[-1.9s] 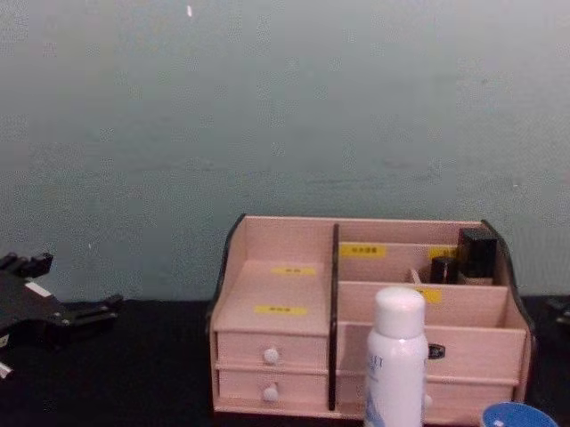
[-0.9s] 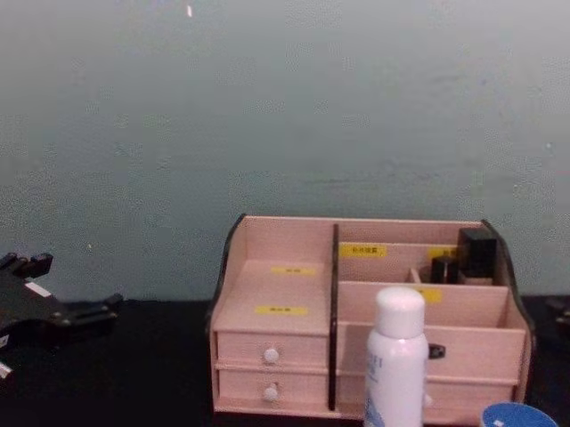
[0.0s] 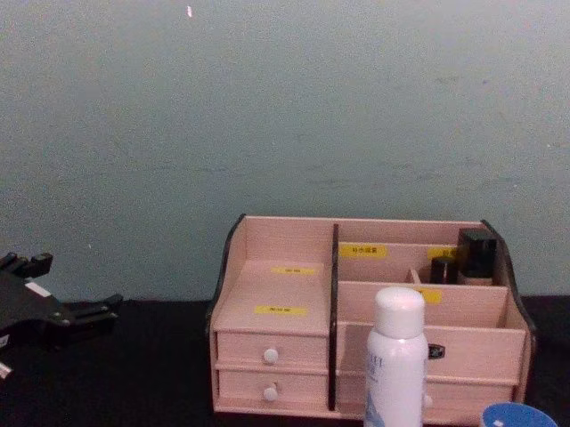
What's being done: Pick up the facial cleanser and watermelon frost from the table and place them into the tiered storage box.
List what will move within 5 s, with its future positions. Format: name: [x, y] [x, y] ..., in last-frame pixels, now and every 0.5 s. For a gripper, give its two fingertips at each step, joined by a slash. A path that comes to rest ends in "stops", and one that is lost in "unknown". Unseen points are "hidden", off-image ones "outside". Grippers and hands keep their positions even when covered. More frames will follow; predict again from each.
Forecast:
white spray bottle: [396, 379] [396, 379] [396, 379] [396, 379] [396, 379] [396, 379] [396, 379] [396, 379] [397, 379] [399, 359] [407, 267]
robot's right gripper: outside [535, 305]/outside [462, 362]/[504, 303] [407, 375]/[452, 322] [381, 378]/[425, 329] [361, 386]/[406, 338] [358, 387]/[403, 340] [361, 382]/[400, 341] [367, 375]/[393, 347] [369, 368]/[396, 339] [379, 234]/[408, 214]

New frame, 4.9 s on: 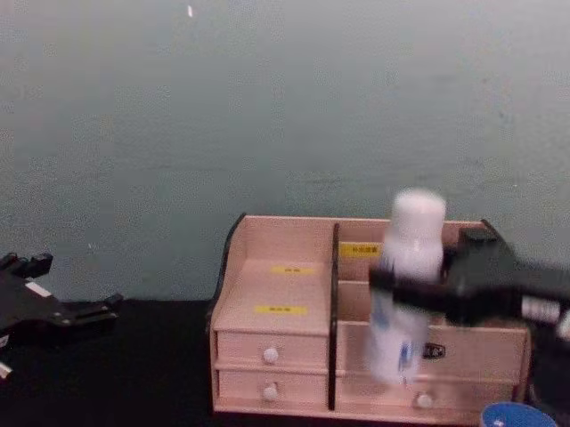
white spray bottle: [407, 287] [407, 187] [399, 181] [390, 201] [389, 226] [389, 240] [389, 247] [378, 256] stops
robot's right gripper: [377, 271]/[406, 249] [381, 158]/[412, 142] [369, 177]/[400, 161] [365, 190]/[396, 175] [365, 211]/[395, 196] [365, 235]/[395, 220] [366, 235]/[395, 220] [358, 240]/[403, 217] [359, 230]/[411, 204] [411, 206]/[463, 176] [495, 293]/[532, 249]

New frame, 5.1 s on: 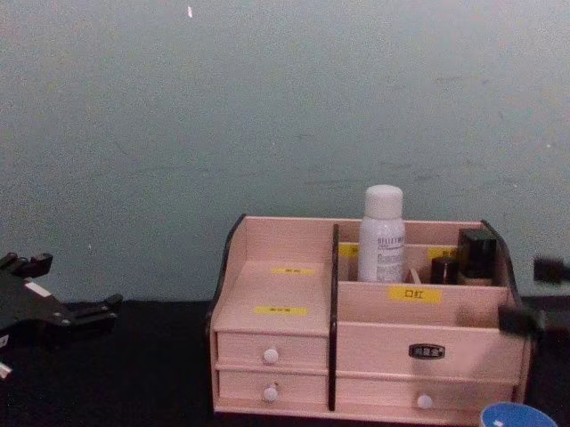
robot's right gripper: [505, 322]/[540, 275] [512, 412]/[545, 355] outside/[540, 385] outside/[534, 392] outside/[531, 396] outside/[531, 403] outside/[529, 404] outside/[528, 407] outside/[528, 407] outside/[525, 409] outside/[521, 412]

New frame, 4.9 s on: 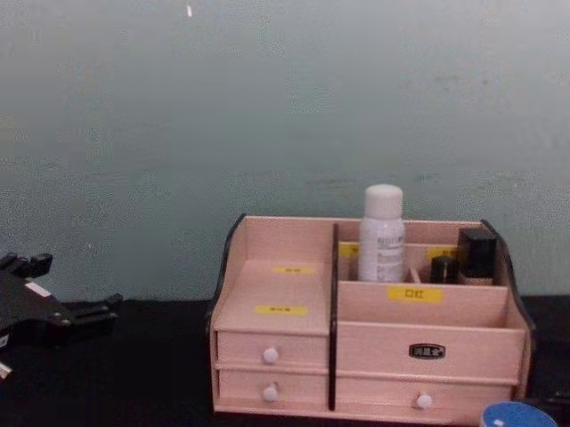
cream jar with blue lid: [517, 424] [517, 424] [475, 391] [421, 350] [353, 288] [313, 261] [292, 256] [282, 265] [286, 267] [286, 268] [284, 274]
robot's right gripper: outside/[521, 412] outside/[521, 413] [478, 419]/[501, 379] [404, 339]/[427, 300] [330, 266]/[358, 233] [286, 239]/[317, 211] [268, 240]/[300, 215] [262, 259]/[294, 235] [266, 259]/[298, 236] [265, 260]/[299, 235] [260, 264]/[304, 232]

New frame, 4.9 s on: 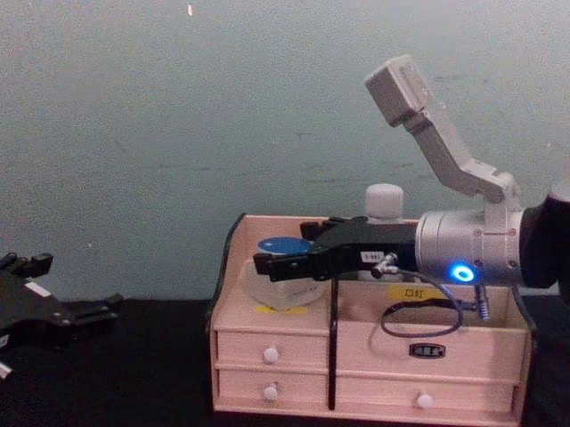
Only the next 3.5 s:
robot's right gripper: [260, 264]/[304, 232] [271, 236]/[316, 201] [351, 296]/[386, 246] [536, 271]/outside outside outside stops

